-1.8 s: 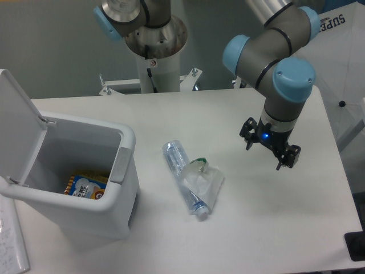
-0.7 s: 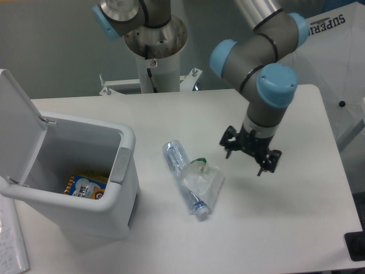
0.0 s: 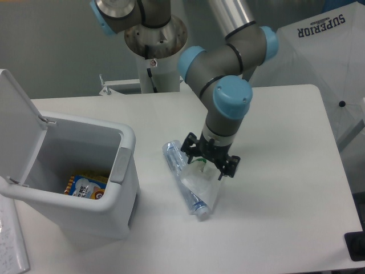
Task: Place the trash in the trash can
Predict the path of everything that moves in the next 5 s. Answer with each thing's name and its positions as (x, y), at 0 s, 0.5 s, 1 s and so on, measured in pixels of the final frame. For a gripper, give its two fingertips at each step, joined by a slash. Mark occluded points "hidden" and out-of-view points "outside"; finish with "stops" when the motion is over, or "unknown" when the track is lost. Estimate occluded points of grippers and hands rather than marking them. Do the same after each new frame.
translucent white plastic bag: (202, 182) (202, 182) (202, 182) (206, 184) (211, 187) (215, 189) (209, 177) (176, 144) (120, 148) (77, 158) (102, 182)
gripper: (218, 177)/(191, 162) (212, 171)/(186, 155) (212, 170)/(187, 155) (199, 164)/(199, 164) (204, 167)/(204, 167) (203, 173)/(203, 173) (194, 163)/(194, 163) (158, 124)/(158, 124) (94, 121)/(94, 121) (76, 135)/(42, 114) (86, 136)/(44, 111)

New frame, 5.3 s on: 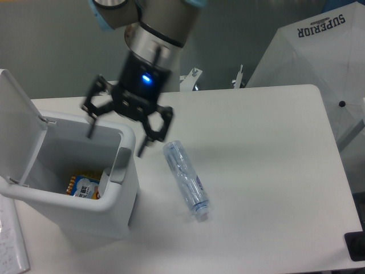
clear plastic bottle: (185, 179) (185, 179) (185, 179) (185, 179) (185, 179) (185, 179) (185, 179) (185, 179) hidden hidden (203, 195)
gripper: (144, 152)/(100, 135) (198, 192)/(159, 186) (217, 208)/(182, 209) (232, 211)/(199, 216) (232, 209)/(201, 215) (228, 211)/(198, 217) (213, 213)/(192, 217) (213, 210)/(192, 214) (207, 213)/(202, 214) (210, 218)/(210, 218) (224, 235)/(224, 235)

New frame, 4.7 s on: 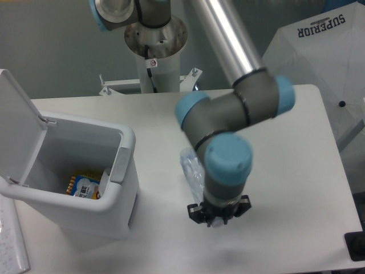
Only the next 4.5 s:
clear plastic bottle: (201, 184) (205, 203) (179, 184) (145, 155) (107, 139) (83, 144) (84, 168) (87, 187) stops
gripper: (217, 218)/(217, 218) (228, 236)/(228, 236) (218, 208)/(218, 208) (169, 159)/(169, 159) (103, 118)/(103, 118) (71, 144)/(68, 140) (99, 164)/(66, 125) (164, 166)/(125, 132) (259, 176)/(218, 155) (289, 180)/(248, 172)

